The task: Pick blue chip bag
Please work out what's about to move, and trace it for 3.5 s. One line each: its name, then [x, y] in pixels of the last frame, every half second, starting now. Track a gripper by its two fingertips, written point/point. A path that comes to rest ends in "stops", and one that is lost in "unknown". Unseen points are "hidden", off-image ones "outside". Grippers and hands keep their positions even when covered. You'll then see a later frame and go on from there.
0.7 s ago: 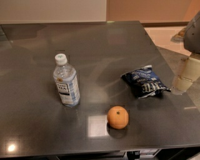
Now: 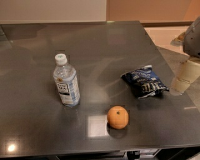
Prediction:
blue chip bag: [145, 82] [146, 82] [147, 82] [147, 82] [148, 80] [148, 75] [145, 66] [142, 59]
robot gripper: [174, 93]/[172, 43] [166, 98]/[165, 52] [158, 104]/[159, 60] [150, 106]/[151, 69] [144, 96]/[146, 72] [140, 83]/[143, 70] [137, 71]/[140, 58] [135, 62]/[138, 50]

